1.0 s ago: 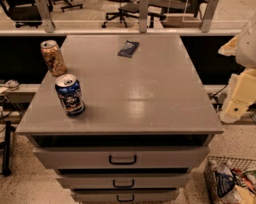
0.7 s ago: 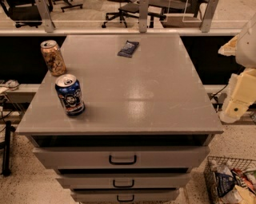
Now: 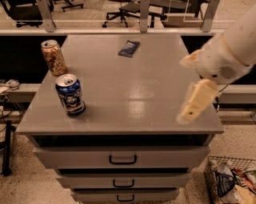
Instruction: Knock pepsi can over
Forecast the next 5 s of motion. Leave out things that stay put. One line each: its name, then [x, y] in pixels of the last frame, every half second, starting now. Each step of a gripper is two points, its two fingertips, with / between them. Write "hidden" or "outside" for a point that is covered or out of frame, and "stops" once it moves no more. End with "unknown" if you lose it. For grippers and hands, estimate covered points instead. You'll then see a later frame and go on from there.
blue Pepsi can: [70, 95] [70, 95] [70, 95] [70, 95] [70, 95] [70, 96] [68, 96] [67, 96] [76, 87] [89, 73] [111, 67]
robot gripper: [181, 121]/[181, 62] [140, 119]/[141, 62] [115, 117]/[117, 59] [91, 114]/[97, 56] [69, 117]/[77, 61] [56, 121]/[65, 69] [54, 122]/[64, 76] [53, 112]/[61, 81] [64, 96]/[70, 73] [79, 83]/[82, 60] [104, 79]/[103, 57]

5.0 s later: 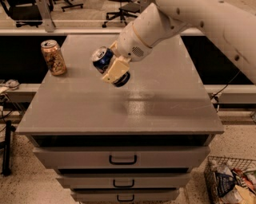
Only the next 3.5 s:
blue Pepsi can: [111, 67] [124, 76] [129, 81] [124, 86] [118, 92] [119, 101] [120, 108] [119, 101]
robot gripper: [104, 79]/[103, 57] [120, 89]/[117, 68] [127, 94]/[124, 74] [123, 101]/[119, 77] [118, 109]/[113, 78] [120, 109]/[113, 70] [127, 106]/[119, 60] [143, 101]/[140, 51]

